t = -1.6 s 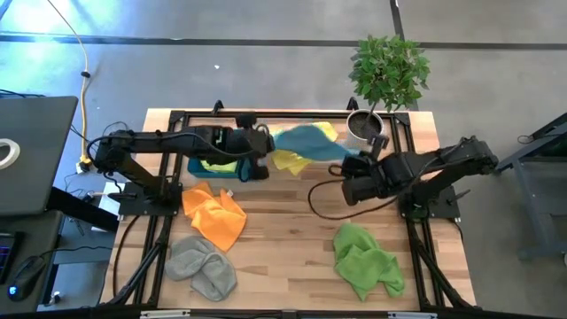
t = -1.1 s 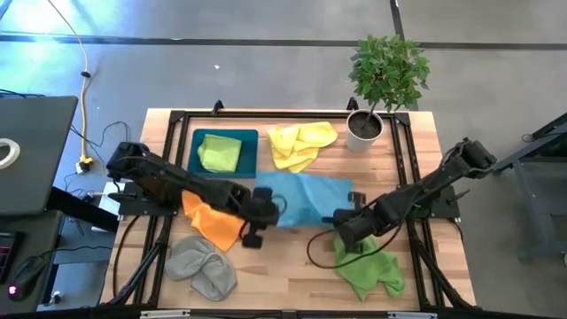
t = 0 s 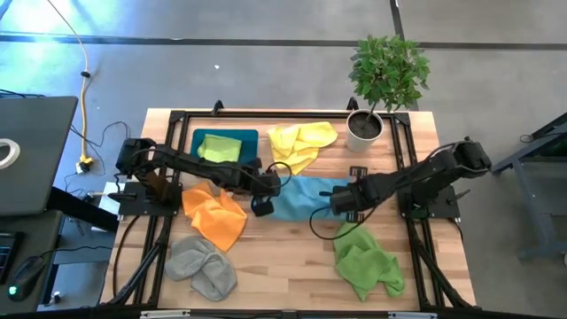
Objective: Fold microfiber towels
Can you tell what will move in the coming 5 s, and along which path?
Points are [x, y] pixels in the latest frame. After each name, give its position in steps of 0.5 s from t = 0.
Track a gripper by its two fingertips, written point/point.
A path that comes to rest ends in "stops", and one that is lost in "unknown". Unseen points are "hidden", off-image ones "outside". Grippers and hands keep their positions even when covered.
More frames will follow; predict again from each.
robot's left gripper: [267, 187]/[267, 187] [266, 177]/[266, 177] [264, 176]/[264, 176] [263, 170]/[264, 175] [269, 199]/[269, 204] [267, 203]/[267, 208] [267, 203]/[267, 208] [261, 198]/[260, 203] [258, 199]/[258, 204] [261, 207]/[260, 212] [266, 206]/[265, 211]
robot's right gripper: [349, 193]/[349, 193] [346, 181]/[346, 181] [345, 179]/[345, 179] [353, 182]/[354, 172] [339, 204]/[341, 196] [343, 208]/[345, 201] [349, 204]/[351, 196] [352, 199]/[356, 193] [344, 195]/[351, 191] [342, 193]/[349, 189] [348, 190]/[348, 190]

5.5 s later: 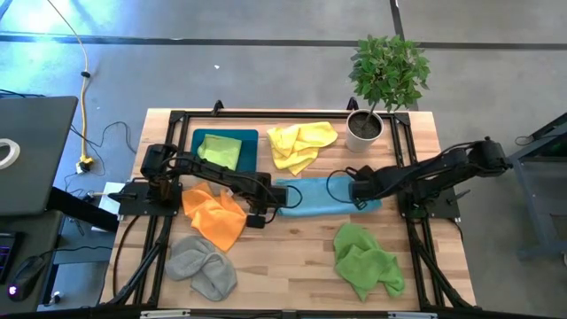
blue microfiber towel: [324, 196] [320, 196] [312, 195] [304, 195] stops
robot's left gripper: [262, 202]/[261, 207] [252, 197]/[251, 202] [251, 190]/[251, 195] [241, 190]/[240, 196] [238, 193]/[238, 199] [238, 193]/[237, 199] [242, 194]/[242, 200] [263, 187]/[264, 193] [280, 190]/[282, 196] [283, 200]/[286, 204] [274, 202]/[278, 207]
robot's right gripper: [369, 189]/[369, 188] [354, 184]/[354, 184] [322, 183]/[322, 183] [301, 186]/[301, 186] [289, 186]/[290, 185] [289, 193]/[295, 184] [343, 162]/[351, 154] [336, 190]/[340, 181] [343, 189]/[344, 180] stops

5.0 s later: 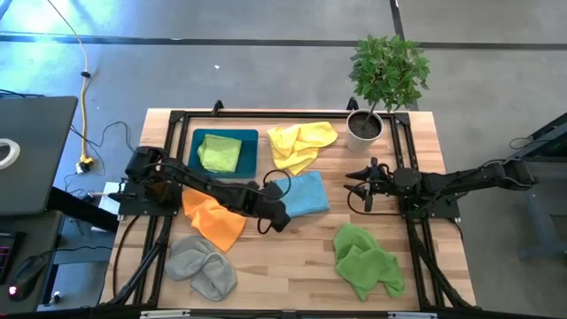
blue microfiber towel: [299, 195] [299, 195] [299, 195] [299, 193] [298, 189] [266, 159] [240, 155] [224, 152] stops
robot's left gripper: [274, 202]/[278, 207] [273, 196]/[282, 201] [271, 192]/[283, 196] [279, 193]/[281, 195] [285, 179]/[285, 179] [254, 145]/[254, 145] [220, 134]/[220, 134] [209, 142]/[209, 142] [208, 132]/[214, 138] [255, 159]/[259, 167] [229, 214]/[228, 223]

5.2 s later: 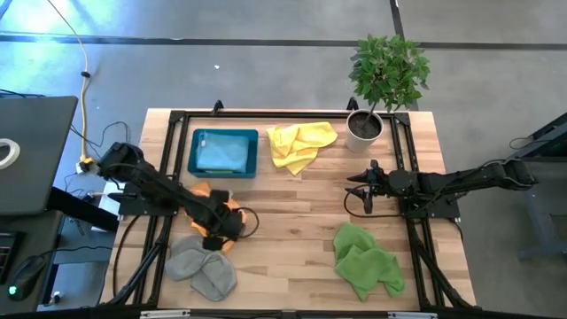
orange microfiber towel: [214, 215] [232, 219] [250, 224] [267, 226] [279, 224] [291, 222] [300, 221] stops
robot's left gripper: [220, 216]/[219, 226] [244, 228]/[242, 237] [300, 217]/[298, 227] [255, 220]/[252, 229] [269, 221]/[267, 230] [307, 207]/[306, 216] [299, 233]/[296, 242] [307, 246]/[302, 256] [311, 248]/[305, 259] [311, 241]/[306, 252] [307, 246]/[306, 246]

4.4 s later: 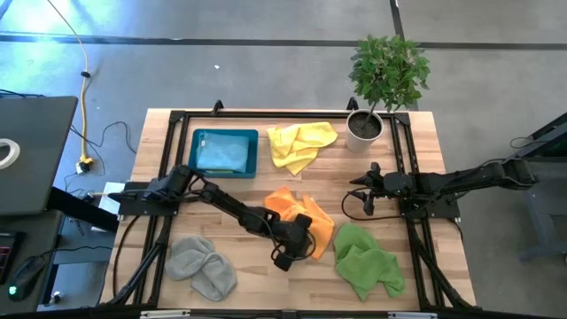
orange microfiber towel: [300, 221] [300, 221] [300, 220] [300, 218] [300, 213] [299, 208] [299, 205] [302, 199] [301, 199] [301, 199] [301, 194]
robot's left gripper: [311, 243]/[306, 254] [306, 244]/[305, 247] [311, 245]/[311, 245] [308, 231]/[308, 231] [309, 196]/[309, 196] [309, 189]/[309, 190] [312, 182]/[312, 182] [312, 177]/[312, 178] [305, 179]/[305, 179] [307, 180]/[307, 180] [308, 173]/[308, 173]
robot's right gripper: [347, 191]/[349, 182] [347, 191]/[349, 182] [347, 191]/[349, 183] [347, 191]/[349, 182] [343, 185]/[345, 177] [343, 181]/[346, 173] [339, 187]/[340, 178] [331, 184]/[333, 175] [322, 186]/[324, 176] [320, 190]/[321, 181] [316, 195]/[318, 186]

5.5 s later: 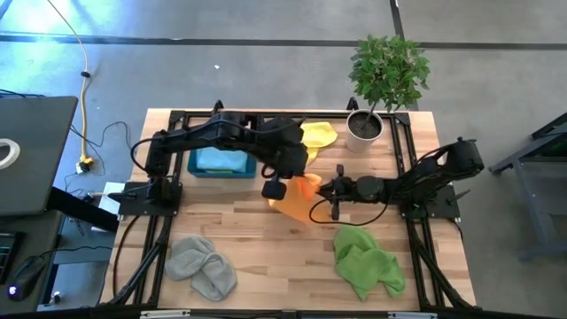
orange microfiber towel: [299, 197] [301, 203] [302, 210] [309, 216] [310, 217] [310, 217] [311, 217] [311, 217] [311, 217] [313, 215] [316, 211]
robot's left gripper: [303, 176]/[303, 176] [288, 180]/[288, 180] [299, 192]/[299, 192] [308, 207]/[308, 207] [305, 195]/[303, 201] [312, 191]/[308, 200] [322, 204]/[318, 212] [316, 197]/[313, 205] [313, 192]/[310, 201] [307, 197]/[307, 197] [309, 194]/[309, 194]
robot's right gripper: [312, 190]/[312, 190] [319, 185]/[319, 185] [333, 210]/[333, 210] [344, 217]/[344, 217] [345, 217]/[345, 217] [347, 214]/[347, 214] [347, 213]/[347, 213] [347, 213]/[347, 213] [347, 213]/[347, 213] [346, 211]/[346, 211] [346, 203]/[346, 203]

